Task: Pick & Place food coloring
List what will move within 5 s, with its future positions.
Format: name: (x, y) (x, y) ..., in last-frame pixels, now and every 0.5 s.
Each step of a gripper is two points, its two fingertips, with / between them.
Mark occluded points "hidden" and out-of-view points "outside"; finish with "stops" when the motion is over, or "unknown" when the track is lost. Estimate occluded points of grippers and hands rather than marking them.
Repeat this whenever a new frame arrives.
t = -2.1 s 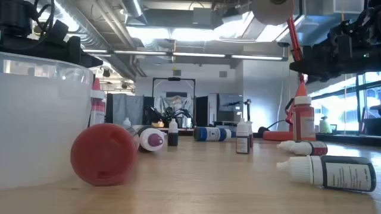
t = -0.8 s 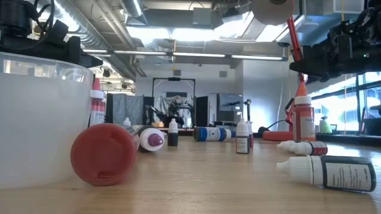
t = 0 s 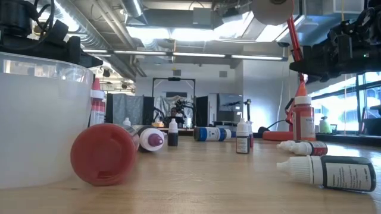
robot's left gripper: (103, 64)/(103, 64) (103, 64)/(103, 64) (103, 64)/(103, 64) (102, 56)/(102, 56) (93, 1)/outside outside (146, 32)/(146, 32) (139, 51)/(139, 51) (140, 52)/(140, 51) (140, 53)/(140, 51) (138, 56)/(138, 51)

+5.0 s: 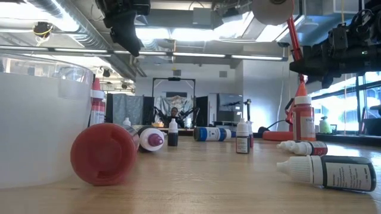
large crimson food coloring bottle: (97, 114) (97, 114) (97, 114) (97, 114) (97, 114) (97, 114) (100, 102) (108, 33) (38, 52) (10, 90) (9, 102)
robot's left gripper: (138, 56)/(138, 51) (126, 58)/(125, 52) (113, 72)/(110, 66) (113, 80)/(109, 77) (98, 100)/(94, 99) (97, 100)/(94, 99) (101, 88)/(99, 87) (103, 25)/(100, 16) (41, 6)/outside outside outside

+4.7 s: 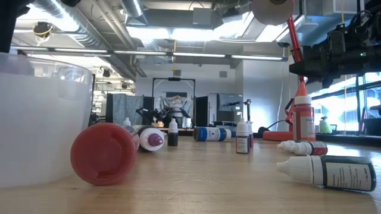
large crimson food coloring bottle: (11, 100) (8, 103) (4, 106) (2, 108) stops
small red-labelled dropper bottle: (127, 132) (127, 132) (127, 132) (127, 132) (127, 132) (127, 132) (127, 132) (127, 132) (127, 132) (143, 96) (126, 27)
robot's left gripper: outside outside outside (36, 15)/(36, 6) (121, 23)/(121, 15) (138, 61)/(137, 55) (138, 98)/(136, 95) (129, 122)/(126, 123) (129, 131)/(128, 132) (139, 104)/(139, 103) (138, 25)/(137, 19)

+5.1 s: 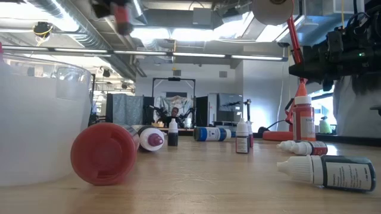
small red-labelled dropper bottle: (121, 12) (91, 73) (60, 133) (53, 146) stops
robot's left gripper: (125, 17)/(123, 8) (53, 98)/(48, 93) (66, 129)/(60, 128) (65, 123)/(56, 117) (104, 30)/outside (176, 1)/outside (180, 27)/(181, 15) (176, 39)/(176, 31) stops
robot's right gripper: (287, 71)/(288, 73) (287, 71)/(288, 73) (287, 66)/(288, 68) (291, 42)/(290, 45) (296, 14)/(294, 18) (285, 13)/(284, 17) (290, 53)/(288, 56) (285, 69)/(283, 75) (295, 61)/(286, 73) (307, 94)/(295, 98) (306, 106)/(299, 107)

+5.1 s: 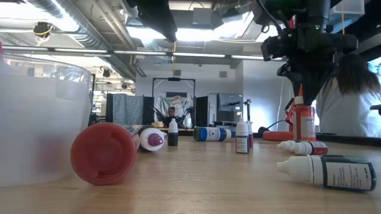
large orange food coloring bottle: (304, 118) (227, 49) (200, 80) (173, 111) (168, 117) stops
robot's left gripper: (175, 40)/(175, 33) (146, 15)/(147, 4) (118, 3)/outside (116, 5)/outside (117, 5)/outside (126, 7)/outside (148, 15)/(150, 9) (180, 45)/(183, 42) (180, 48)/(183, 45) (177, 57)/(180, 53) (168, 92)/(170, 91)
robot's right gripper: (306, 106)/(300, 107) (228, 35)/(226, 39) (169, 59)/(169, 62) (169, 105)/(169, 105) (170, 103)/(170, 103) (186, 30)/(186, 41) (223, 22)/(224, 35) (254, 33)/(256, 48) (251, 38)/(255, 50) stops

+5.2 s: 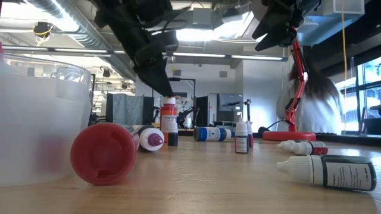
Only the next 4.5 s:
small red-labelled dropper bottle: (52, 146) (52, 146) (52, 146) (52, 146) (52, 146) (52, 146) (55, 145) (65, 144) (74, 142) (79, 142)
large orange food coloring bottle: (168, 117) (168, 117) (168, 112) (160, 86) (118, 50) (78, 54) (68, 90) (70, 116) (71, 118) (76, 119)
translucent plastic tub: (13, 120) (13, 120) (13, 120) (13, 120) (13, 120) (13, 120) (16, 120) (23, 120) (29, 120) (34, 120)
large bright red food coloring bottle: (108, 152) (108, 152) (108, 152) (108, 152) (108, 152) (108, 152) (108, 152) (110, 152) (114, 152) (117, 152)
robot's left gripper: (170, 98)/(172, 97) (171, 105)/(173, 105) (173, 106)/(174, 106) (173, 69)/(175, 66) (126, 40)/(129, 32) (82, 36)/(85, 27) (82, 70)/(86, 66) (81, 83)/(86, 81) (75, 86)/(78, 85) (88, 83)/(93, 82)
robot's right gripper: (252, 39)/(255, 51) (251, 39)/(255, 51) (252, 40)/(255, 51) (253, 41)/(255, 51) (252, 40)/(255, 50) (250, 43)/(253, 53) (241, 49)/(244, 58) stops

